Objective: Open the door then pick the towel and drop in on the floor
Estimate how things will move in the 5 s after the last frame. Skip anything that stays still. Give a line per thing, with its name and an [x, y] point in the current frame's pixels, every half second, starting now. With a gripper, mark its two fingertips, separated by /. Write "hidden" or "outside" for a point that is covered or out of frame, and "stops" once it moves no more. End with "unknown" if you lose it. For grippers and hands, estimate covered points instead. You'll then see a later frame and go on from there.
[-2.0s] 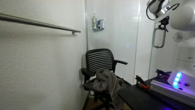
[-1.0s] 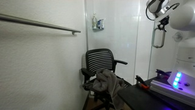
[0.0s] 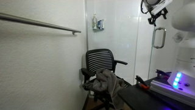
gripper: [164, 18]/[155, 25] [145, 19]/[137, 24] [129, 37]/[123, 40] [129, 42]/[123, 44] [120, 58]/[114, 59] [109, 61]/[102, 60] [114, 68]/[107, 69] [114, 73]/[107, 75] [113, 74]/[106, 75] [115, 75]/[107, 77] [112, 78]/[107, 79]

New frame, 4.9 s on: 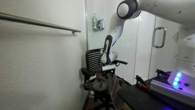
large grey towel: [110, 85] [110, 85] [110, 82] [110, 76] [109, 72] [107, 65] [108, 56] [107, 44] [107, 42] [108, 39] [109, 35]
gripper: [113, 77]/[107, 78] [111, 78]/[109, 78] [111, 71]/[111, 71] [111, 54]/[110, 54] [112, 43]/[111, 43] [111, 37]/[110, 37] [109, 20]/[108, 20] [108, 7]/[107, 6] [107, 8]/[106, 8] [111, 1]/[111, 1] outside

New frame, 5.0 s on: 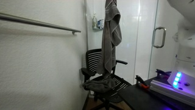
large grey towel: [109, 35] [107, 36] [108, 31] [111, 29] [109, 29] [109, 26] [110, 21] [106, 18] [100, 15] [106, 14] [116, 16]

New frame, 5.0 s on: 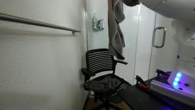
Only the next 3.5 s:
large grey towel: [116, 16] [116, 17] [130, 15] [123, 19] [116, 23] [102, 25] [92, 24] [96, 15]

